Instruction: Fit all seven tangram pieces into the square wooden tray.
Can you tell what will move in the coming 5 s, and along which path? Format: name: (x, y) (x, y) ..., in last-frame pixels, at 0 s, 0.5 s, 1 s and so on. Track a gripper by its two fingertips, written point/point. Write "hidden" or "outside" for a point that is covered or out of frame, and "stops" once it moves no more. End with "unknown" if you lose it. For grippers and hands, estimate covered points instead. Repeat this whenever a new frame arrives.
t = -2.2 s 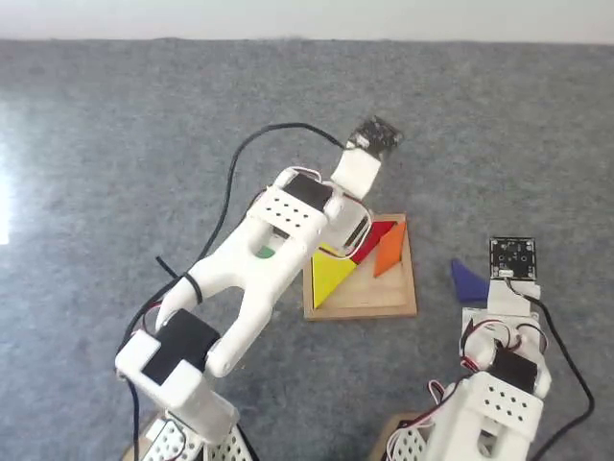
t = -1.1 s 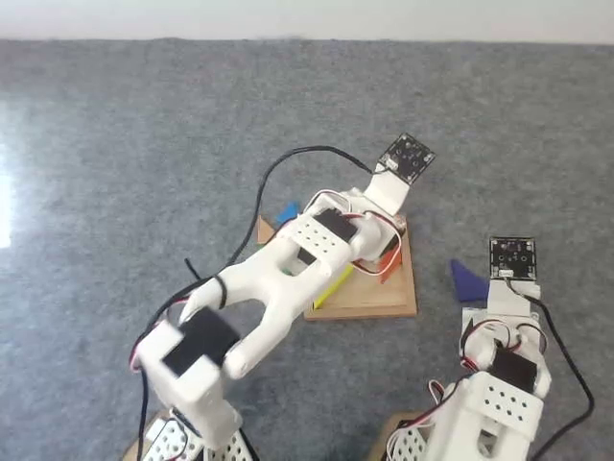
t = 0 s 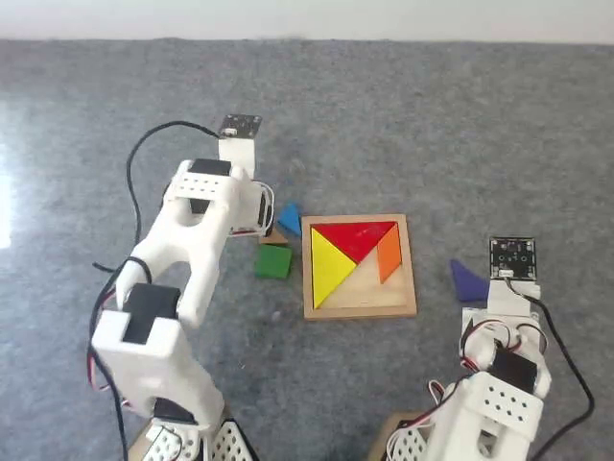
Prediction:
small tan triangle: (271, 233) (277, 232) (283, 232) (281, 231) (264, 224) (250, 219) (250, 221) (251, 221) (251, 222) (251, 223) hidden
left gripper: (240, 224)/(265, 227) (249, 219)/(274, 222) (259, 220)/(284, 222) (269, 219)/(294, 220) (240, 207)/(266, 208) (222, 202)/(249, 203) (237, 217)/(269, 221) (236, 220)/(271, 224) (237, 223)/(269, 227) (239, 222)/(264, 226) (285, 211)/(308, 217)

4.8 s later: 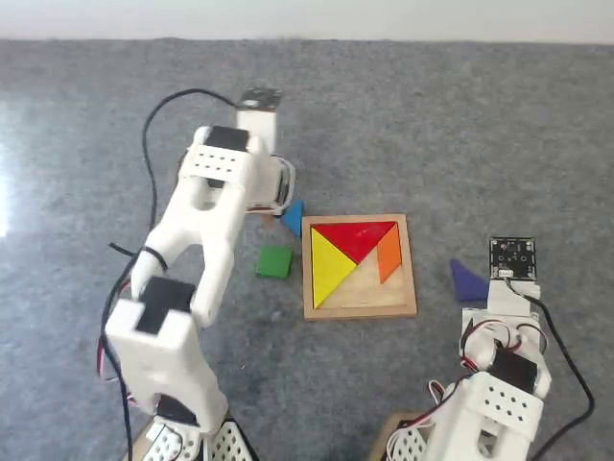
small tan triangle: (265, 210) hidden hidden hidden hidden (370, 263) stops
left gripper: (251, 206)/(274, 210) (321, 227)/(344, 233) (352, 251)/(375, 256) (354, 257)/(378, 262) (354, 258)/(379, 263) (345, 239)/(370, 245) (294, 242)/(324, 246) (243, 245)/(277, 246) (245, 256)/(281, 261) (252, 258)/(289, 266) (255, 256)/(293, 266)

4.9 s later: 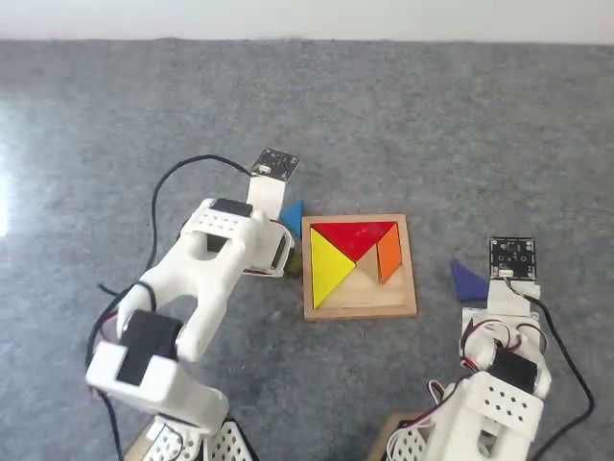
green square: (273, 261) hidden hidden (256, 253) (255, 251) hidden hidden hidden hidden (356, 287) (363, 289)
left gripper: (256, 257)/(296, 267) (248, 251)/(285, 261) (247, 250)/(283, 260) (244, 249)/(283, 260) (240, 247)/(272, 257) (291, 258)/(317, 272) (336, 272)/(359, 291) (347, 282)/(370, 302) (343, 278)/(370, 301) (329, 259)/(357, 281) (324, 262)/(353, 284)

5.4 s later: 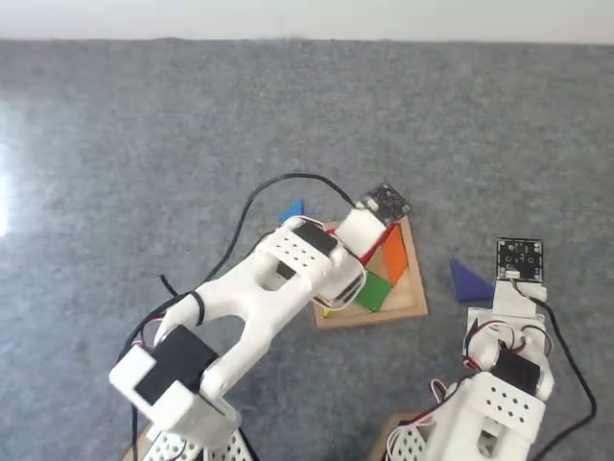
purple triangle: (469, 285) (469, 285) (469, 285) (469, 285) (469, 285) (469, 285) hidden hidden hidden (534, 298) (503, 296)
left gripper: (323, 270)/(351, 292) (305, 250)/(336, 265) (233, 244)/(268, 245) (243, 250)/(278, 252) (252, 255)/(288, 260) (240, 247)/(276, 249) (236, 245)/(272, 246) stops
right gripper: (485, 328)/(506, 329) (485, 328)/(506, 329) (482, 327)/(503, 328) (493, 321)/(514, 322) (503, 314)/(525, 315) (492, 290)/(515, 284) (475, 290)/(501, 271) (486, 297)/(511, 274) (505, 302)/(528, 280) (524, 308)/(545, 285) (499, 306)/(516, 283)

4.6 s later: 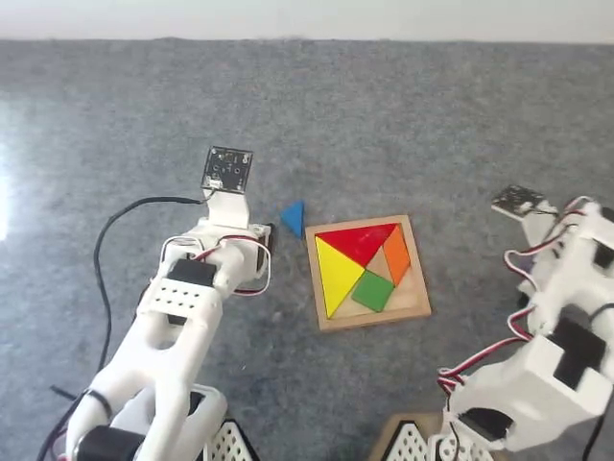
purple triangle: (534, 298) (495, 295) (456, 293) (416, 290) (410, 291) (406, 293) stops
left gripper: (236, 245)/(271, 246) (235, 245)/(269, 245) (233, 244)/(268, 245) (232, 244)/(267, 244) (232, 244)/(267, 244) (232, 244)/(267, 244) (232, 244)/(267, 244) (232, 238)/(267, 237) (236, 228)/(271, 228) (258, 209)/(293, 213) (282, 212)/(319, 215)
right gripper: (528, 309)/(549, 286) (491, 306)/(508, 282) (455, 302)/(466, 277) (418, 299)/(425, 273) (413, 299)/(413, 273) (411, 298)/(408, 271) (411, 297)/(407, 268) (447, 287)/(458, 265) (474, 289)/(498, 275) (464, 329)/(489, 324) (464, 331)/(488, 327)

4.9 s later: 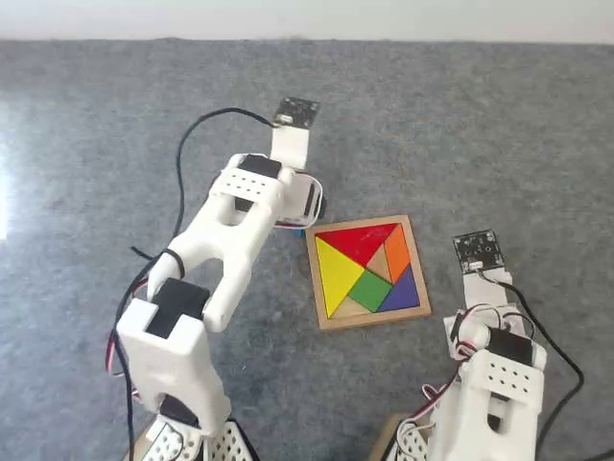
small blue triangle: (294, 218) (294, 218) (294, 218) (294, 219) (293, 221) (290, 224) (280, 227) (271, 230) stops
left gripper: (283, 211)/(320, 214) (276, 213)/(313, 216) (275, 215)/(312, 218) (277, 216)/(311, 219) (278, 217)/(310, 221) (277, 219)/(304, 223) (266, 222)/(296, 229) (255, 225)/(288, 235) (246, 227)/(282, 240) (250, 227)/(283, 239) (254, 227)/(283, 238)

